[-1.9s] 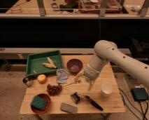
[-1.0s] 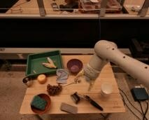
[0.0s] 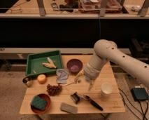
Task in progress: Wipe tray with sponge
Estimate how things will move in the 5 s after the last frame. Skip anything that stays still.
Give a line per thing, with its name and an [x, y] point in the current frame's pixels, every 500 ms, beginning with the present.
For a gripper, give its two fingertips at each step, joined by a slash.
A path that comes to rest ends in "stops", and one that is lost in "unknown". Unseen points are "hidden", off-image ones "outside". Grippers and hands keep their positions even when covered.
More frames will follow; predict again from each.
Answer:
robot's right gripper: [88, 89]/[74, 80] [72, 83]/[59, 75] [53, 83]/[42, 73] [49, 83]/[39, 73] [47, 89]/[40, 77] [44, 91]/[36, 80] [39, 95]/[31, 85] [39, 98]/[29, 89] [41, 100]/[32, 92] [37, 98]/[33, 95] [35, 95]/[35, 94]

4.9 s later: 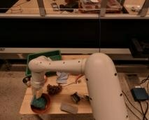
green and blue sponge: [39, 102] [40, 94] [37, 83] [33, 73] [32, 71] [30, 70] [32, 69] [32, 69] [34, 65] [35, 61] [37, 65]
robot's right gripper: [35, 96]/[34, 95] [37, 88]/[37, 88] [36, 76]/[36, 75] [31, 66]/[30, 65] [31, 62]/[31, 61] [28, 63]/[27, 63] [30, 63]/[30, 62] [31, 63]/[31, 62] [35, 61]/[35, 61] [36, 56]/[35, 55] [37, 59]/[37, 58]

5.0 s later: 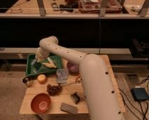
green and blue sponge: [37, 65] [37, 67] [39, 67] [40, 66] [41, 63] [37, 63] [33, 65] [34, 66] [38, 67] [39, 66] [38, 64]
robot's right gripper: [37, 59]/[37, 58] [37, 61]/[37, 60] [40, 61]/[39, 61] [40, 59]/[40, 58] [41, 57]/[41, 56] [36, 57]/[36, 56] [33, 58]/[32, 57] [34, 60]/[33, 59] [39, 61]/[38, 61] [40, 59]/[40, 58] [38, 57]/[37, 56]

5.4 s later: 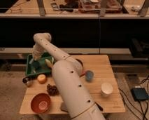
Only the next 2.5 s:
green and blue sponge: [35, 64] [30, 69] [35, 71] [37, 70] [39, 68] [38, 67]
robot's right gripper: [37, 57]/[37, 57] [29, 63]/[29, 62] [34, 65]/[34, 65] [37, 63]/[37, 62] [38, 62]/[38, 61] [38, 60]/[37, 60]

